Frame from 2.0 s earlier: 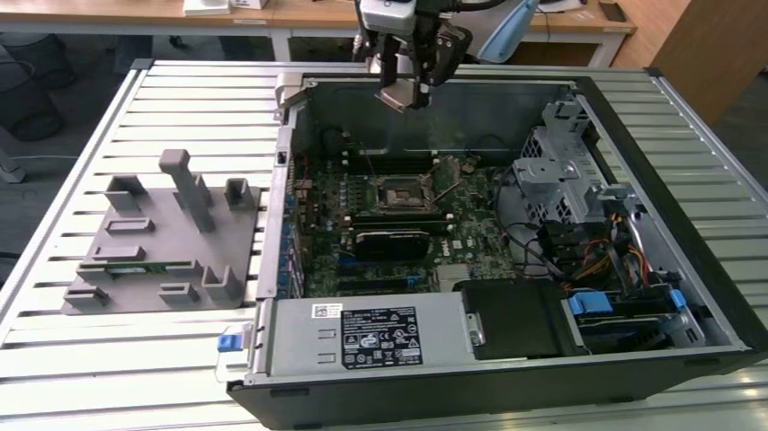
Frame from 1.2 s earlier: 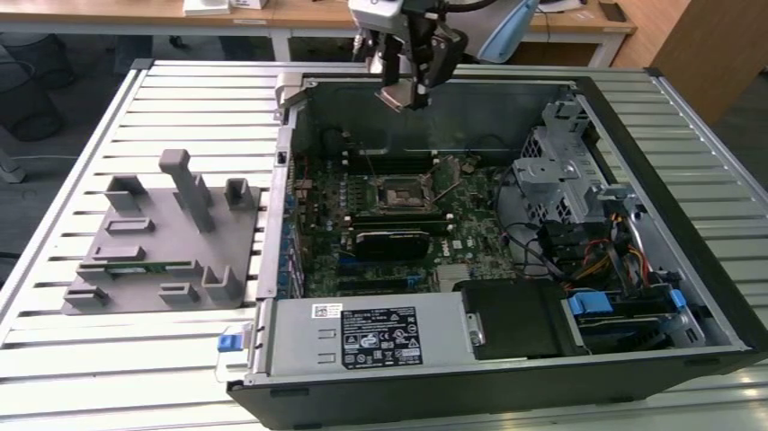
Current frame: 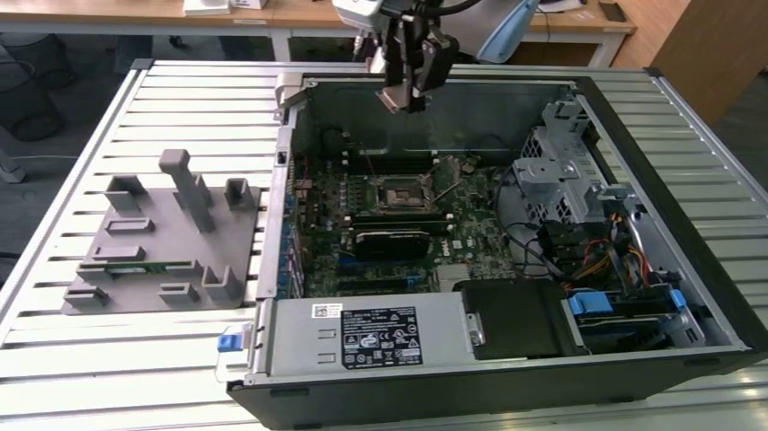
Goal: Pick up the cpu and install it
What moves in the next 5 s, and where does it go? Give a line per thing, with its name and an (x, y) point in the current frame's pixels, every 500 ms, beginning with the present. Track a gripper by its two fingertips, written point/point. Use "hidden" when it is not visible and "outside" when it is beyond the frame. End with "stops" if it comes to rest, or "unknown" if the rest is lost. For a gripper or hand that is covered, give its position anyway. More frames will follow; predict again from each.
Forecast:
silver square CPU chip: (402, 97) (403, 99) (403, 102) (404, 105) (404, 108) (404, 111) (405, 115) (405, 120) (406, 125) (406, 129) (406, 133)
gripper: (413, 116)/(395, 96) (411, 118)/(396, 97) (410, 121)/(398, 99) (408, 125)/(399, 102) (406, 128)/(400, 106) (407, 130)/(401, 108) (408, 134)/(402, 112) (408, 140)/(402, 118) (407, 144)/(402, 121) (409, 147)/(404, 125) (410, 150)/(405, 128)

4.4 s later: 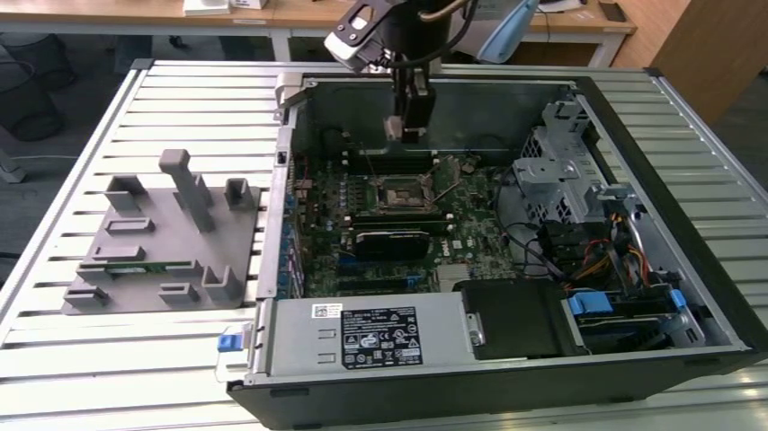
silver square CPU chip: (406, 128) (406, 132) (406, 137) (406, 141) (407, 146) (407, 149) (407, 152) (406, 155) (406, 159) (406, 164) (404, 168)
gripper: (408, 147)/(403, 125) (410, 149)/(405, 127) (410, 154)/(404, 132) (410, 159)/(404, 137) (410, 164)/(405, 142) (409, 169)/(404, 147) (409, 170)/(404, 149) (409, 173)/(404, 152) (408, 178)/(403, 156) (407, 183)/(403, 161) (407, 188)/(402, 166)

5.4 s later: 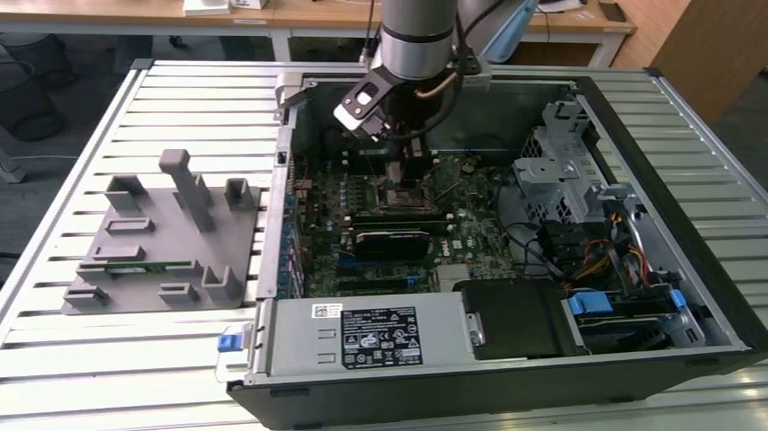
silver square CPU chip: (404, 172) (404, 175) (404, 177) (403, 180) (403, 183) (403, 186) (402, 187) stops
gripper: (406, 191)/(402, 169) (406, 194)/(402, 172) (406, 196)/(402, 175) (405, 198)/(401, 176) (405, 201)/(401, 179) (404, 203)/(401, 181) (404, 205)/(401, 183) stops

